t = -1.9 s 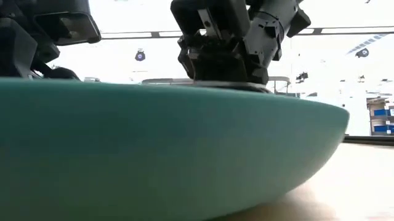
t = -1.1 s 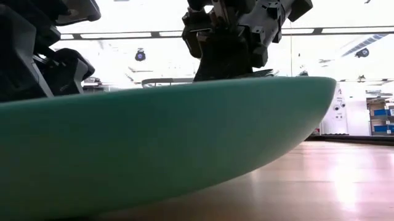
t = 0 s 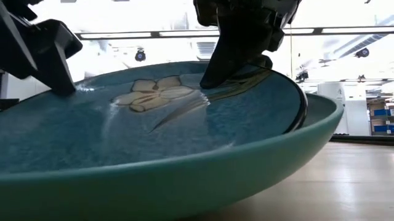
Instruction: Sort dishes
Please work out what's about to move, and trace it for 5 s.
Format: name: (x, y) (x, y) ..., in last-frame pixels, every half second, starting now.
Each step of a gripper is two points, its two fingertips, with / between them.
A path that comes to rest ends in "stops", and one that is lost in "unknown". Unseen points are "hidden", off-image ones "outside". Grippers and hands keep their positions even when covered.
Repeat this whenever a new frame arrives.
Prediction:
blue floral plate: (140, 130) (143, 127) (151, 116) (155, 95) (148, 84) (143, 67) (158, 51) (179, 41) (208, 6) (225, 10) (227, 23)
shallow green bowl: (139, 160) (143, 159) (149, 157) (149, 153) stops
robot's left gripper: (66, 85)/(29, 65) (76, 68)/(45, 44) (94, 9)/outside outside (111, 5)/outside (109, 6)/outside outside outside (106, 0)/outside (104, 8)/(97, 8) (103, 11)/(98, 16)
robot's right gripper: (216, 104)/(217, 106) (214, 93)/(215, 96) (217, 82)/(218, 85) (215, 65)/(216, 66) (213, 61)/(213, 61) (208, 46)/(208, 46) (228, 28)/(228, 28) (229, 17)/(229, 17) outside outside (242, 21)/(242, 21)

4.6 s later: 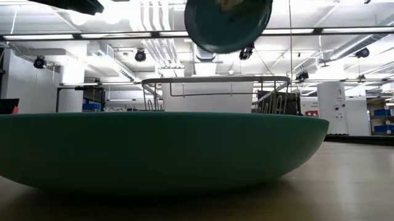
blue floral plate: (228, 12) (226, 26) (224, 40) (224, 47) (224, 53) (225, 55) (225, 56) (224, 57) (223, 58) (219, 59) (217, 69)
robot's left gripper: (104, 8)/(97, 8) (103, 11)/(99, 16) (106, 6)/(104, 7) (109, 10)/(107, 11) (146, 27)/(145, 33) (187, 16)/(183, 17) (198, 23)/(188, 26) (191, 33)/(180, 34) (165, 32)/(158, 33) (152, 40)/(153, 44) (142, 51)/(145, 58)
robot's right gripper: outside (241, 23)/(241, 23) (243, 26)/(243, 26) (244, 28)/(244, 28) (244, 36)/(244, 36) (245, 40)/(245, 40) (245, 39)/(245, 39) (245, 40)/(245, 40) (245, 40)/(245, 40) (240, 38)/(240, 38) (235, 51)/(235, 51)

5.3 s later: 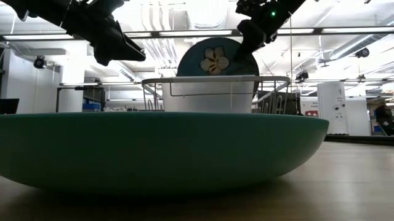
blue floral plate: (218, 77) (216, 82) (215, 85) (216, 89) (217, 95) (218, 97) (217, 99) (217, 100) (217, 101) stops
robot's left gripper: (141, 50)/(144, 58) (140, 51)/(144, 58) (140, 51)/(144, 58) (140, 52)/(144, 58) (140, 53)/(144, 59) (140, 51)/(144, 57) (143, 43)/(147, 48) stops
robot's right gripper: (236, 58)/(236, 58) (235, 63)/(235, 63) (233, 66)/(233, 66) (235, 71)/(235, 71) (235, 79)/(235, 79) (236, 80)/(236, 80) (236, 82)/(236, 82) (236, 82)/(236, 82) (237, 85)/(237, 85) (236, 85)/(236, 85) (234, 82)/(235, 82)

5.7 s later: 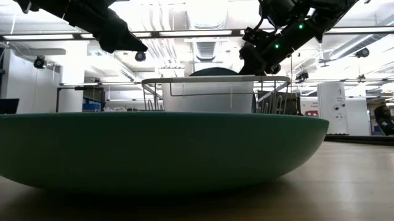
blue floral plate: (215, 106) (215, 109) (214, 112) (213, 114) hidden hidden hidden hidden (211, 110) (211, 110) (214, 113)
robot's left gripper: (142, 44)/(147, 49) (142, 44)/(147, 49) (142, 45)/(147, 50) (142, 45)/(146, 50) (144, 45)/(144, 40) (159, 29)/(158, 25) (162, 30)/(162, 29) (160, 34)/(159, 33) stops
robot's right gripper: (234, 82)/(236, 82) (233, 80)/(238, 81) (236, 83)/(245, 83) (239, 83)/(248, 83) (255, 66)/(263, 70) (251, 82)/(258, 90) (243, 88)/(249, 93) (242, 96)/(247, 101) (240, 96)/(243, 99) (246, 100)/(247, 101) (247, 97)/(247, 97)

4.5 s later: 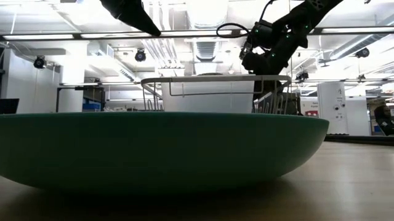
blue floral plate: (211, 110) (214, 113) (219, 109) (218, 104) (221, 102) (227, 103) (234, 103) (225, 93) (225, 101) (223, 100) (220, 100)
robot's left gripper: (159, 36)/(159, 35) (159, 36)/(159, 35) (159, 36)/(159, 35) (159, 36)/(159, 35) (158, 36)/(159, 36) (158, 37)/(159, 36) (158, 37)/(158, 37) (157, 38)/(158, 37) (152, 49)/(153, 50) stops
robot's right gripper: (246, 100)/(247, 101) (247, 97)/(247, 97) (248, 85)/(248, 86) (241, 79)/(241, 79) (239, 74)/(240, 74) (239, 70)/(239, 70) (237, 68)/(237, 68) (233, 57)/(233, 57) (230, 66)/(230, 66) (228, 64)/(228, 64) (225, 62)/(225, 62)

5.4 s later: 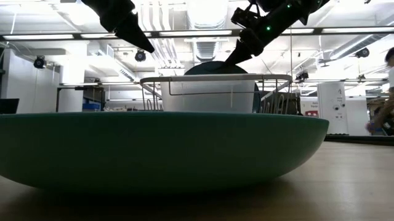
blue floral plate: (219, 101) (219, 97) (219, 92) (221, 89) (230, 87) (234, 78) (233, 80) (233, 85) (231, 88) (229, 94) (228, 99)
robot's left gripper: (152, 50)/(153, 51) (152, 50)/(153, 51) (151, 50)/(153, 51) (150, 49)/(152, 52) (153, 38)/(157, 44) (154, 37)/(159, 42) (158, 31)/(164, 34) (153, 25)/(162, 28) (155, 21)/(165, 23) (156, 18)/(167, 19) (158, 20)/(168, 21)
robot's right gripper: (224, 65)/(224, 65) (223, 70)/(223, 70) (223, 68)/(223, 68) (227, 54)/(227, 54) (238, 51)/(238, 51) (245, 44)/(245, 44) (243, 51)/(243, 51) (242, 53)/(243, 53) (241, 49)/(241, 49) (236, 60)/(236, 60) (232, 62)/(232, 62)

